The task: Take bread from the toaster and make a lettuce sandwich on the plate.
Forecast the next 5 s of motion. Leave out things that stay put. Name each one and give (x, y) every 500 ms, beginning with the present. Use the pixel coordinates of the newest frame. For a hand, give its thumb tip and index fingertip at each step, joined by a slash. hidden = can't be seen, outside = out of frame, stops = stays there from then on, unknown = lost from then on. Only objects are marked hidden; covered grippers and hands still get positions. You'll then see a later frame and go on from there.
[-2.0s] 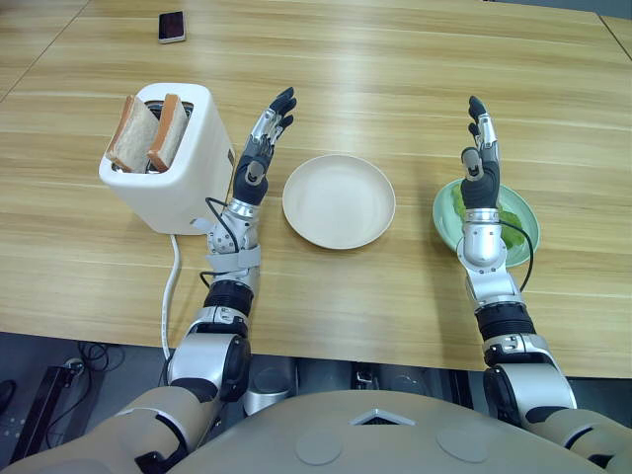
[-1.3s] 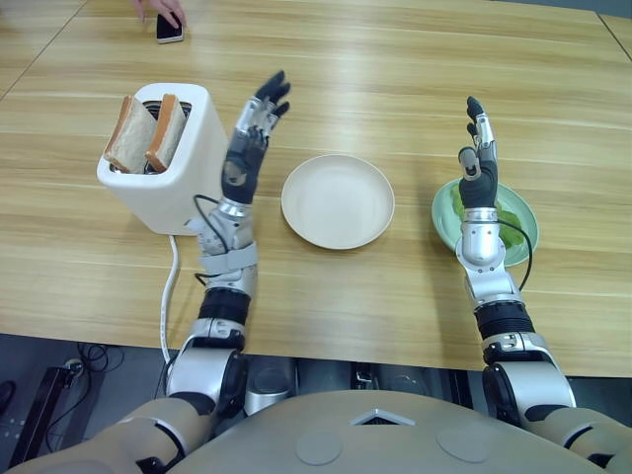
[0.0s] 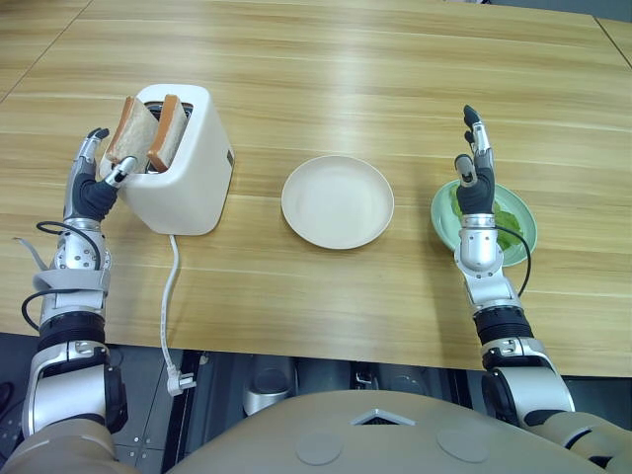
slice of white bread: (134, 140) (136, 140) (131, 122) (118, 99) (137, 83) (180, 61) (306, 135) (347, 174) (355, 193) (353, 200) (350, 202)
green lettuce leaf: (488, 217) (488, 217) (488, 217) (488, 217) (488, 217) (488, 217) (488, 217) (488, 217) (488, 216) (478, 205) (462, 187)
mint green plate: (485, 222) (485, 222) (485, 222) (485, 222) (485, 222) (485, 222) (485, 222) (487, 224) (497, 224) stops
left robot hand: (133, 160)/(107, 131) (128, 156)/(112, 141) (116, 132)/(102, 118) (92, 88)/(73, 75) (98, 48)/(76, 40) (125, 13)/(103, 8) (282, 101)/(270, 93) (336, 143)/(325, 135) (351, 163)/(342, 152) (337, 162)/(328, 130) (311, 150)/(298, 87)
right robot hand: (462, 158)/(468, 106) (457, 160)/(462, 109) (448, 162)/(453, 111) (447, 162)/(452, 111) (452, 160)/(458, 110) (460, 158)/(468, 109) (479, 184)/(508, 143) (472, 221)/(505, 186) (472, 235)/(494, 210) (472, 219)/(484, 200) (465, 196)/(475, 178)

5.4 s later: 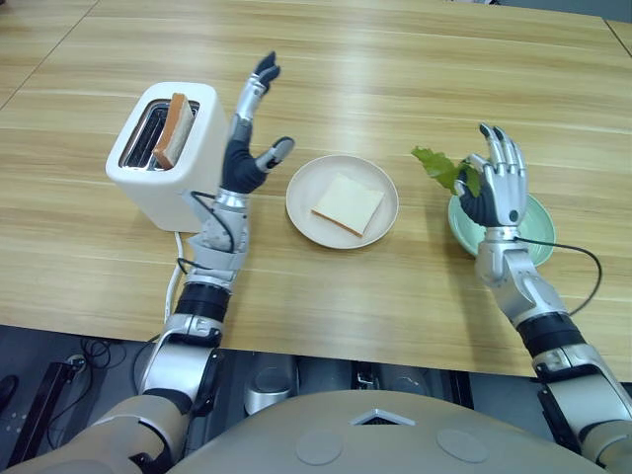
slice of white bread: (175, 136) (166, 138) (162, 138) (162, 138) (160, 137) (159, 135) (151, 118) (136, 103) (160, 100) (253, 96) (291, 138)
green lettuce leaf: (449, 173) (365, 150) (324, 201) (324, 205) (324, 205) (324, 205) (324, 205) (325, 205) (328, 204) (334, 204) (334, 205)
mint green plate: (502, 225) (494, 219) (491, 216) (491, 216) (491, 216) (491, 216) (491, 216) (491, 216) (492, 217) (497, 220) (497, 220)
left robot hand: (290, 141)/(274, 53) (164, 96)/(126, 0) (147, 104)/(103, 44) (161, 140)/(130, 93) (162, 156)/(140, 126) (158, 154)/(142, 131) (143, 123)/(126, 104) (121, 87)/(102, 70) (142, 64)/(124, 44) (238, 57)/(223, 33) (282, 103)/(268, 87)
right robot hand: (459, 178)/(468, 160) (381, 158)/(384, 137) (333, 215)/(329, 199) (317, 233)/(325, 186) (320, 229)/(332, 175) (322, 226)/(335, 171) (321, 226)/(334, 171) (322, 223)/(336, 167) (342, 212)/(361, 154) (385, 194)/(413, 135) (369, 215)/(391, 154)

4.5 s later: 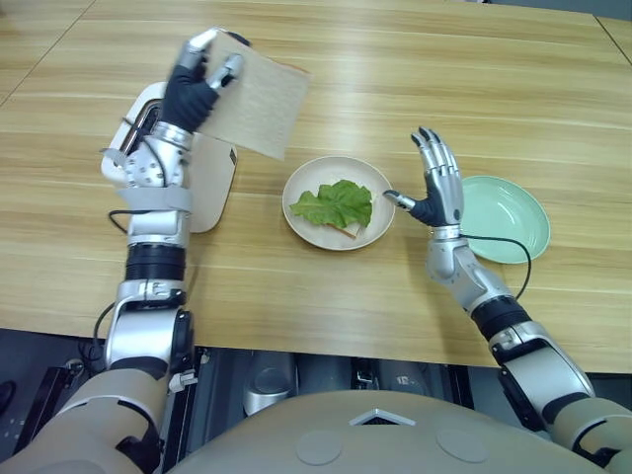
slice of white bread: (344, 207) (344, 207) (344, 207) (344, 207) (344, 207) (344, 207) (344, 208) (345, 208) (345, 206) (340, 197) (336, 187)
slice of white bread: (253, 96) (291, 138) (330, 181) (338, 192) (339, 193) (337, 189) (338, 190) (339, 192) (340, 193) (335, 185) (331, 176)
green lettuce leaf: (334, 204) (334, 205) (334, 205) (334, 205) (334, 205) (331, 203) (331, 204) (331, 205) (330, 205) (326, 197) (323, 190)
beige plate: (340, 203) (340, 203) (340, 203) (340, 203) (340, 203) (340, 203) (341, 204) (342, 205) (343, 204) (338, 195) (334, 186)
left robot hand: (238, 57)/(223, 33) (282, 103)/(268, 87) (327, 150)/(313, 142) (335, 168)/(324, 159) (339, 162)/(329, 155) (326, 134)/(326, 153) (307, 127)/(321, 121) (287, 127)/(317, 82) (274, 136)/(314, 66) (292, 187)/(317, 144) (310, 237)/(320, 221)
right robot hand: (385, 194)/(413, 135) (369, 215)/(391, 154) (352, 236)/(370, 173) (330, 266)/(338, 207) (326, 271)/(330, 214) (324, 267)/(328, 211) (353, 248)/(353, 181) (389, 226)/(385, 143) (412, 211)/(404, 124) (384, 227)/(377, 174) (356, 242)/(350, 224)

